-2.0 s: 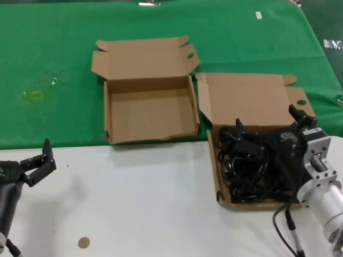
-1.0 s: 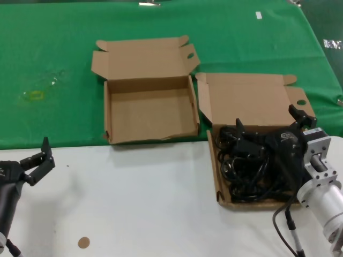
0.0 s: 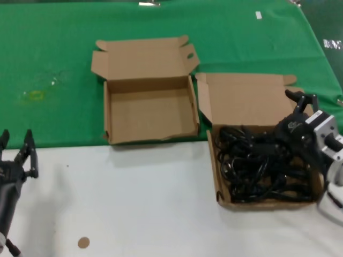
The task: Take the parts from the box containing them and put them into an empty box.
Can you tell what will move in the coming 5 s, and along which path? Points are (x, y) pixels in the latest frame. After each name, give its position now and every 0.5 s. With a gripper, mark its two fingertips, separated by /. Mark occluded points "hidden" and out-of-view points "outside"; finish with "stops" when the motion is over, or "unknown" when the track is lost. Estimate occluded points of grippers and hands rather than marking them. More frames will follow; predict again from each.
bundled black power cord: (257, 163) (257, 163) (257, 163) (257, 163) (257, 163) (257, 160) (256, 154) (256, 148) (220, 124) (183, 100) (152, 95)
robot's left gripper: (8, 135)/(32, 133) (16, 133)/(25, 133) stops
robot's right gripper: (246, 127)/(288, 93) (258, 145)/(273, 92) (280, 171)/(270, 116) (284, 178)/(268, 127) (279, 177)/(265, 131) (273, 175)/(262, 140) (272, 170)/(267, 154) (269, 150)/(266, 142) (241, 121)/(239, 113) (195, 104)/(193, 96) (164, 97)/(161, 89)

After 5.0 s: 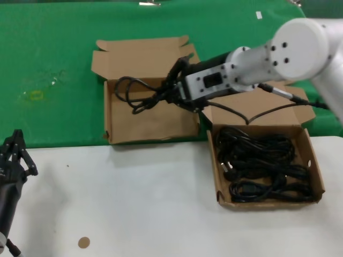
bundled black power cord: (152, 95) (137, 96) (139, 97) (144, 116) (145, 120) stops
robot's left gripper: (18, 133)/(23, 133) (18, 133)/(23, 133) (18, 133)/(23, 133) (18, 133)/(23, 133) (18, 133)/(23, 133) (17, 133)/(24, 133) (10, 134)/(30, 133) outside/(41, 136) outside/(47, 138) outside/(49, 140) outside/(49, 139)
robot's right gripper: (164, 97)/(161, 89) (148, 99)/(146, 91) (149, 99)/(147, 92) (152, 102)/(147, 88) (157, 105)/(147, 78) (156, 114)/(144, 71) (143, 122)/(146, 72) (146, 121)/(168, 73) (169, 118)/(206, 80) (209, 118)/(255, 95) (239, 121)/(290, 108)

